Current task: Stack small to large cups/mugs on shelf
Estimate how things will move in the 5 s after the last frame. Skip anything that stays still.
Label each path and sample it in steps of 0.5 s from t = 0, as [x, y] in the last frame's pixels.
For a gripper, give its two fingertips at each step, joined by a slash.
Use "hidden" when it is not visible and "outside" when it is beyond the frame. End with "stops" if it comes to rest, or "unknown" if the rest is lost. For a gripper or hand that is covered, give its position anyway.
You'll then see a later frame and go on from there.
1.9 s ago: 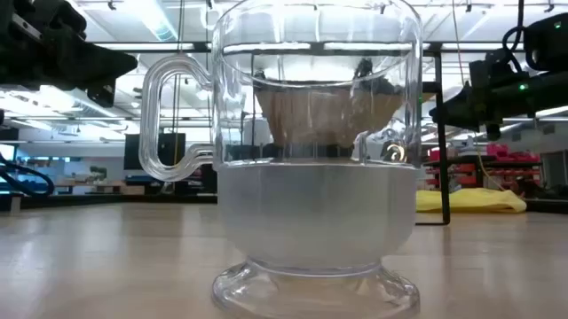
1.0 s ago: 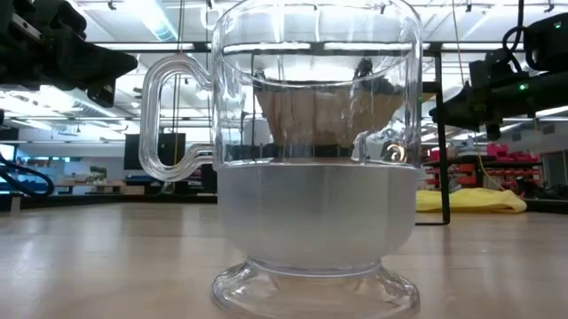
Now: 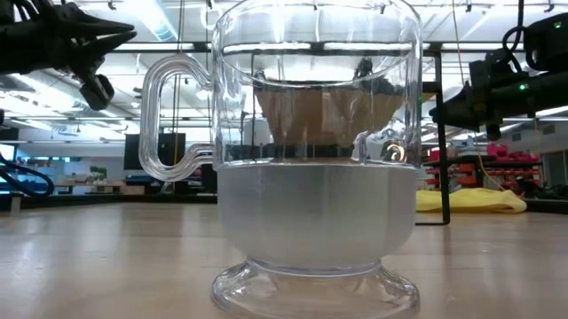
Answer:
teal mug: hidden hidden hidden hidden hidden hidden hidden hidden [0, 152] [30, 150] [78, 144]
robot's left gripper: [137, 37]/[135, 33] [142, 37]/[141, 33] outside outside [6, 32]/[6, 30] outside outside outside outside [11, 123]/[12, 123] [71, 123]/[72, 123]
robot's right gripper: [430, 114]/[434, 120] [430, 102]/[433, 114] outside outside outside outside outside outside outside outside outside/[440, 13]

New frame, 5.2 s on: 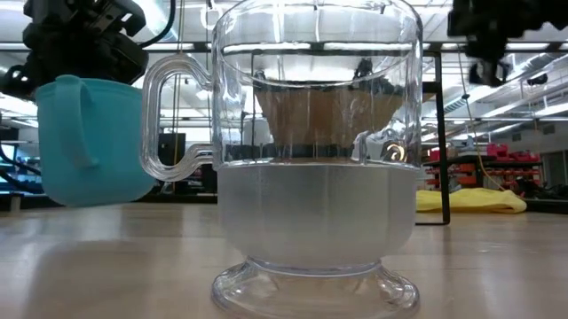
teal mug: [97, 142] [91, 137] [98, 130] [133, 130] [110, 130] [99, 141] [102, 163] [102, 167] [115, 168] stops
robot's left gripper: [78, 124]/[79, 124] [80, 123]/[80, 122] [108, 108]/[108, 107] [149, 102]/[149, 102] [123, 98]/[123, 97] [128, 98]/[127, 95] [127, 112]/[125, 108] [131, 121]/[128, 116] [132, 118]/[130, 111] [127, 97]/[128, 89] [92, 55]/[95, 45]
robot's right gripper: [454, 34]/[454, 51] [476, 79]/[480, 91] [481, 99]/[485, 106] [522, 110]/[525, 117] [559, 114]/[562, 122] [551, 108]/[553, 117] [549, 103]/[552, 112] [549, 102]/[552, 112] [550, 101]/[551, 111] [549, 99]/[551, 109] [509, 8]/[510, 24]

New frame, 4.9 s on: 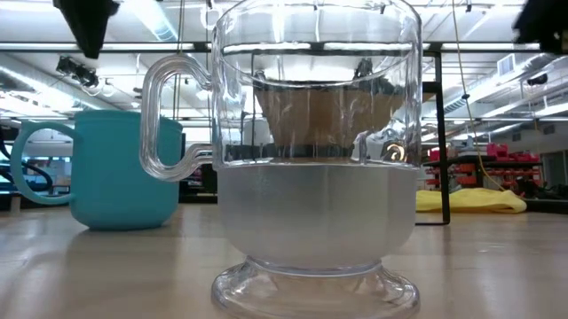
clear glass footed mug: [307, 159] [307, 159] [307, 159] [307, 159] [307, 159] [307, 159] [307, 159] [308, 145] [309, 113] [307, 67] [304, 22]
robot's left gripper: [95, 60]/[98, 50] [66, 46]/[65, 36] outside outside [236, 56]/[244, 31] [270, 58]/[281, 29] [257, 107]/[270, 87] [267, 113]/[278, 100] [275, 110]/[277, 108] outside outside
robot's right gripper: [516, 33]/[517, 46] outside outside outside/[534, 7] outside/[566, 12] outside/[565, 13] outside/[559, 14] outside/[558, 14] outside/[552, 14] [555, 0]/[550, 15] [543, 2]/[538, 16]

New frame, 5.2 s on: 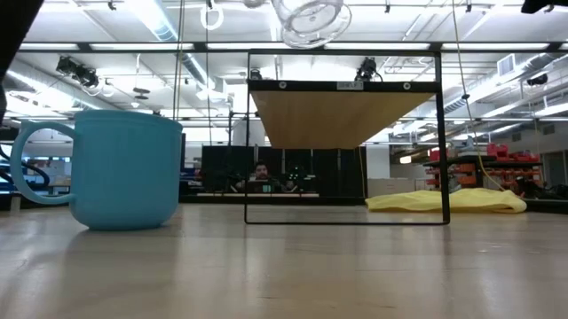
clear glass footed mug: [304, 4] [311, 21] [315, 44] [322, 54] [324, 57] [326, 61] [328, 63] [328, 64] stops
robot's left gripper: outside [295, 23]/[295, 23] [307, 41]/[307, 41] [308, 52]/[309, 52] [314, 59]/[316, 57] [319, 63]/[321, 60] [323, 62]/[328, 58] [317, 67]/[325, 60] [306, 49]/[313, 41] [268, 50]/[274, 44] [262, 72]/[269, 65]
robot's right gripper: [532, 3]/[529, 16] [466, 25]/[468, 33] [389, 24]/[391, 30] [371, 53]/[372, 57] [369, 76]/[371, 80] [370, 77]/[371, 81] [370, 77]/[372, 81] [370, 77]/[372, 81] [365, 61]/[367, 65] [361, 59]/[363, 63] [359, 62]/[360, 66]

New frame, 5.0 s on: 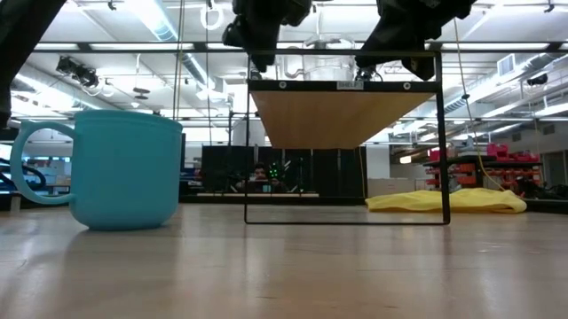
robot's left gripper: [262, 72]/[269, 65] [275, 71]/[282, 64] [247, 34]/[253, 24] [200, 40]/[204, 35] [153, 62]/[157, 59] [153, 58]/[157, 55] [150, 55]/[154, 53] [126, 39]/[135, 34] [89, 73]/[103, 68] [91, 136]/[111, 128] [109, 148]/[125, 142]
robot's right gripper: [359, 62]/[360, 66] [359, 63]/[360, 67] [390, 2]/[390, 9] outside outside outside outside [470, 8]/[471, 13] [485, 8]/[485, 13] [482, 9]/[482, 15] [482, 12]/[482, 18]

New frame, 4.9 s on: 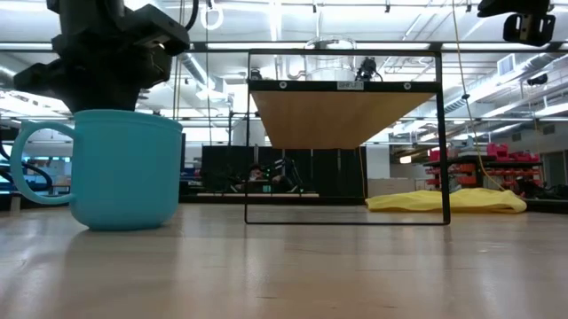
teal mug: [115, 169] [139, 170] [162, 170] [161, 110] [197, 50] [240, 54] [270, 70] [290, 77] [292, 77] [292, 82] [292, 88]
robot's left gripper: [105, 148]/[123, 141] [130, 149]/[136, 147] [144, 151]/[146, 150] [149, 102]/[150, 102] [183, 46]/[184, 46] [231, 49]/[231, 49] [270, 68]/[270, 67] [287, 76]/[287, 75] [287, 78]/[287, 77] [291, 86]/[291, 86] [292, 87]/[294, 83]
robot's right gripper: [482, 12]/[482, 18] [482, 12]/[481, 18] [477, 19]/[477, 24] [476, 20]/[476, 25] [461, 29]/[461, 33] [428, 49]/[430, 52] [400, 66]/[400, 66] [351, 76]/[351, 76] [331, 80]/[331, 80] stops

